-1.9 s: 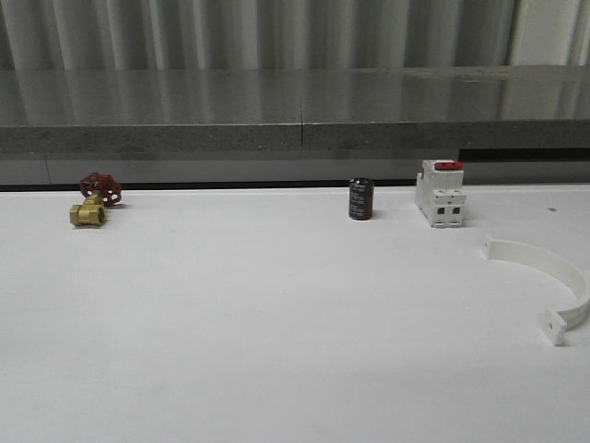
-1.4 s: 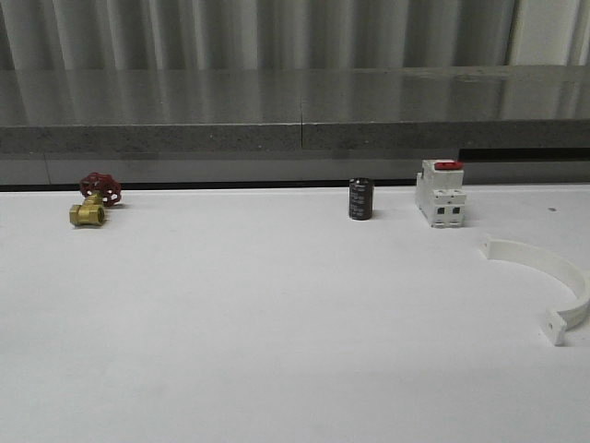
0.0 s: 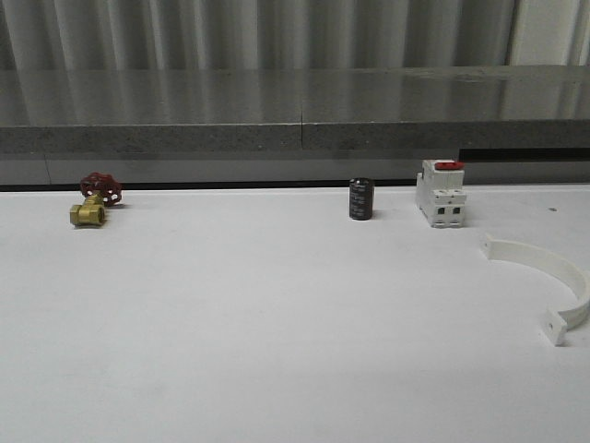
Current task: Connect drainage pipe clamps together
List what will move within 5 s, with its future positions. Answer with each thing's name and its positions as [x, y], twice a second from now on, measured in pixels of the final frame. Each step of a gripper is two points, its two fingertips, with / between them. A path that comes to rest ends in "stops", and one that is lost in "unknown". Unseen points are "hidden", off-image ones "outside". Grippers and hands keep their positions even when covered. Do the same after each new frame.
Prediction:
white half-ring pipe clamp: hidden hidden hidden hidden hidden hidden hidden [62, 184] [194, 214] [222, 261] [222, 281]
robot's left gripper: outside outside outside outside outside outside outside [28, 178]/[44, 174] [160, 225]/[177, 224] [183, 276]/[199, 276] [183, 285]/[201, 285]

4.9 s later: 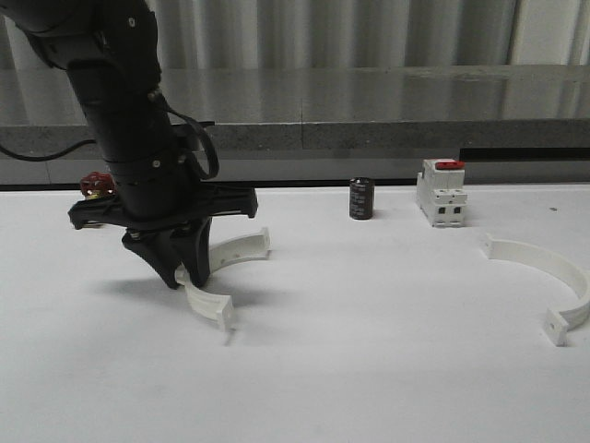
robot's left gripper: [184, 285]/[200, 285] [165, 284]/[221, 283] [153, 139]/[211, 135] outside outside stops
robot's right gripper: outside outside outside outside outside outside outside outside outside outside [555, 270]/outside

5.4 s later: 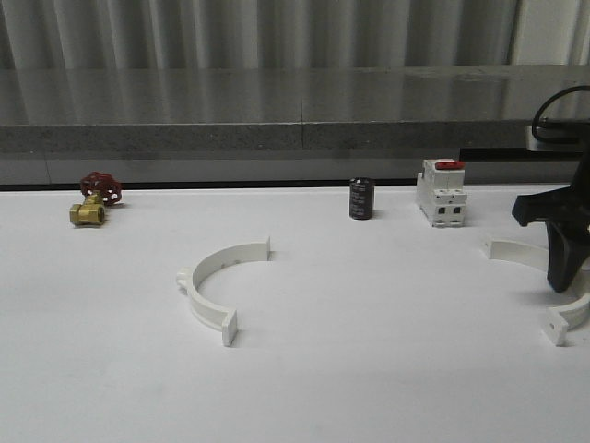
white half-ring pipe clamp: [543, 288] [481, 261] [420, 234] [379, 246] [339, 258] [321, 291] [292, 276] [284, 287] [280, 288] stops
robot's right gripper: [565, 290]/outside [575, 291]/outside [454, 243]/[475, 246] [384, 242]/[406, 243] [358, 257]/[380, 259] [341, 288]/[363, 290] [313, 275]/[335, 277] [309, 290]/[330, 293] [288, 285]/[331, 292] [296, 279]/[340, 284] [279, 136]/[325, 142]

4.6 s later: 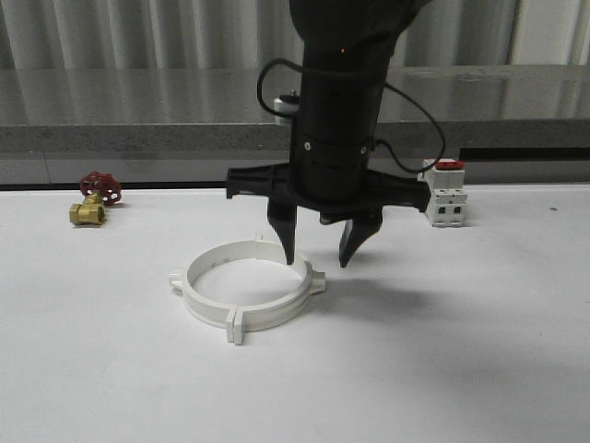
robot's right gripper: [293, 259]/[338, 264] [283, 97]/[331, 102] [526, 31]/[580, 34] outside stops

